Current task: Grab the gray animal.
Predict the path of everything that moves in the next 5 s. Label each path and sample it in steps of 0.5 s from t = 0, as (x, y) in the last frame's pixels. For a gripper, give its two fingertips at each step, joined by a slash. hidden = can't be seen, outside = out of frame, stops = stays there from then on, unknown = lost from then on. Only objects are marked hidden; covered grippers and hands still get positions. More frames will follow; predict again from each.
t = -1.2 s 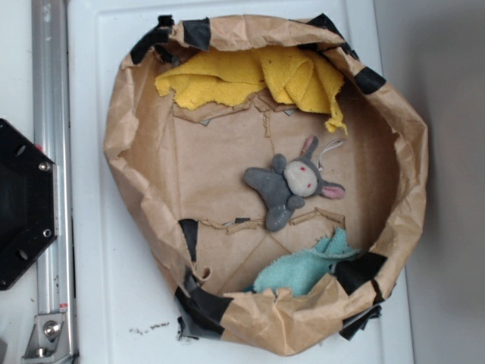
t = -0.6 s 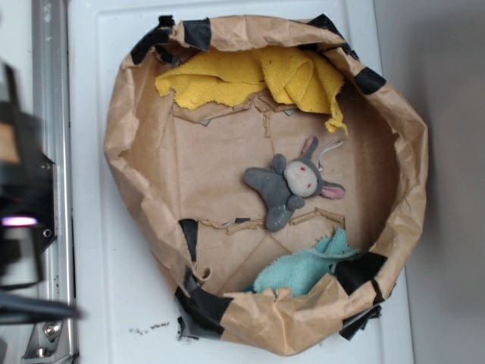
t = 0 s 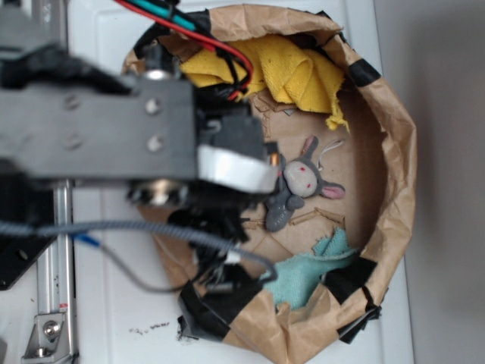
gray plush bunny: (289, 184) (289, 184) (286, 184) (267, 183) (255, 184) (247, 187) (239, 190) (245, 191) (249, 192) (242, 194) (230, 197)
teal cloth: (305, 273) (298, 270) (294, 270) (292, 271) (292, 269) (293, 267) (294, 265) (283, 265) (276, 265) stops
robot's right gripper: (217, 142)/(225, 229) (292, 123)/(305, 196) (334, 144)/(353, 215) (295, 155)/(304, 223) (250, 136)/(260, 205) (217, 111)/(254, 176) (170, 127)/(210, 183) (176, 144)/(210, 203) (240, 141)/(281, 202) (283, 171)/(320, 224) (274, 185)/(288, 213)

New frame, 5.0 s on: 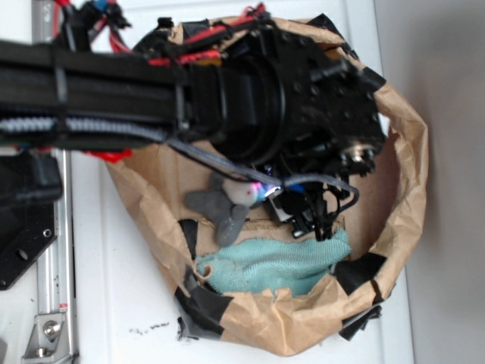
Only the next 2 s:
robot's right gripper: (274, 185)/(288, 213) (297, 171)/(305, 193) (238, 159)/(271, 211) (209, 151)/(250, 211) (229, 179)/(262, 235)

